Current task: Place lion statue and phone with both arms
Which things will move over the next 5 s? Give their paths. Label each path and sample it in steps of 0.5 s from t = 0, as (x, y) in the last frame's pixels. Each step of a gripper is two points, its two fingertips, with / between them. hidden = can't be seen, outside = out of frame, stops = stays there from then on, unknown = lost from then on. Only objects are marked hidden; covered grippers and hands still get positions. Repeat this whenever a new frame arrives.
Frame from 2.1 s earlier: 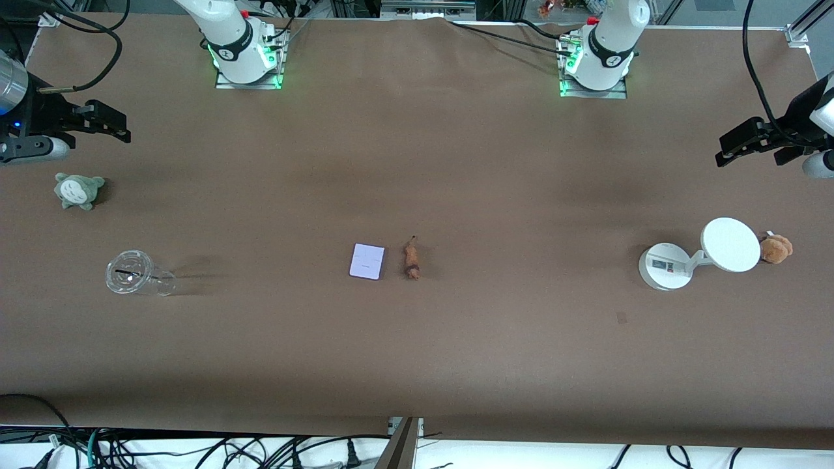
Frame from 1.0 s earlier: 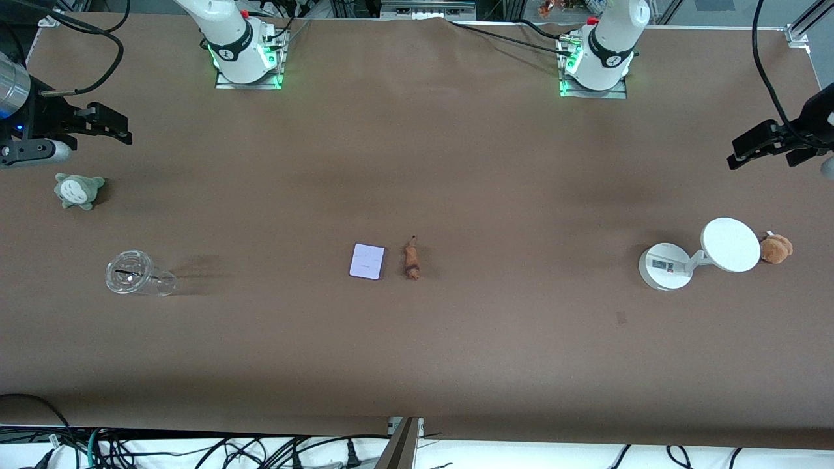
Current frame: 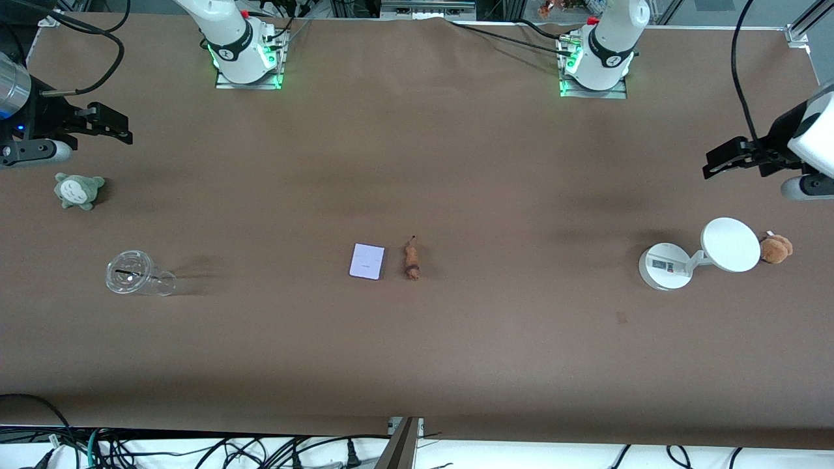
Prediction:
brown lion statue: (412, 261) (412, 261) (412, 261) (412, 261) (412, 261) (412, 261) hidden hidden hidden hidden (598, 264)
robot's left gripper: (707, 173)/(759, 171) (618, 203)/(663, 196) (488, 247)/(525, 235) (414, 256)/(448, 241) (395, 261)/(428, 250) (392, 267)/(426, 259) (403, 270)/(423, 265) (426, 290)/(439, 287) (492, 294)/(506, 293) (539, 266)/(554, 264) (584, 265)/(598, 264)
robot's right gripper: (79, 145)/(129, 140) (79, 145)/(129, 139) (79, 145)/(129, 139) (78, 145)/(128, 140) (78, 145)/(128, 139) (78, 145)/(128, 140) (78, 145)/(128, 140) (78, 144)/(128, 139) (90, 147)/(138, 142) (169, 177)/(214, 177) (244, 210)/(285, 214)

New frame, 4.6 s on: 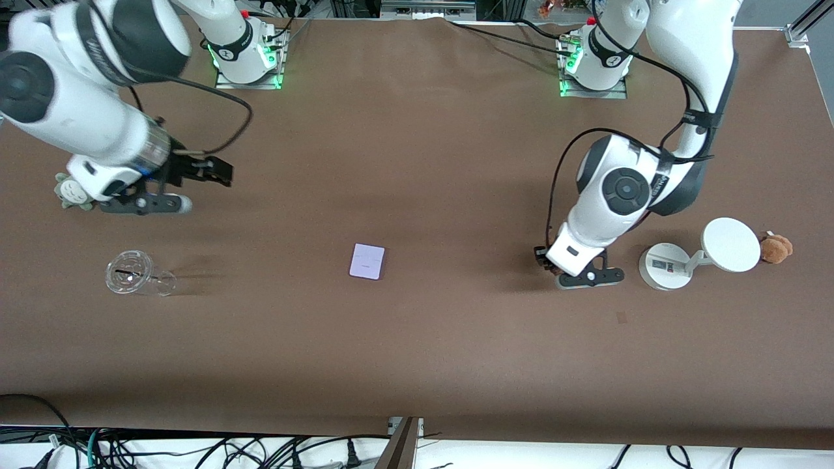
brown lion statue: hidden (599, 265) (611, 272) (623, 278) stops
lavender folded phone: (367, 262) (367, 262) (367, 262) (367, 262) (366, 264) (366, 266) (345, 264) (310, 263) (252, 269) (239, 289) (223, 295)
robot's left gripper: (545, 265)/(560, 264) (590, 265)/(604, 264) (612, 277)/(627, 277) (617, 288)/(631, 288) (614, 288)/(634, 289) (611, 289)/(648, 290) (634, 256)/(677, 258) (678, 182)/(730, 180) (722, 128)/(779, 124) (719, 143)/(773, 139) (713, 155)/(768, 153)
robot's right gripper: (181, 182)/(226, 182) (252, 215)/(292, 219) (306, 239)/(341, 244) (337, 250)/(370, 256) (348, 260)/(380, 265) (354, 262)/(382, 266) (354, 262)/(383, 267) (288, 251)/(321, 252) (229, 273)/(262, 271) (223, 288)/(253, 287) (207, 296)/(238, 294)

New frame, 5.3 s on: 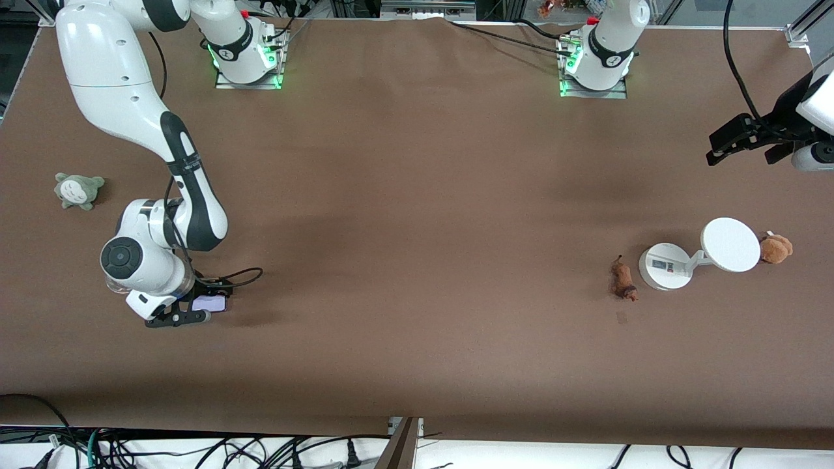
robot's right gripper: (195, 297)/(225, 294) (192, 298)/(223, 294) (189, 298)/(219, 294) (182, 301)/(218, 297) (158, 288)/(198, 283) (105, 202)/(152, 200) (87, 146)/(136, 145) (95, 142)/(143, 140) stops

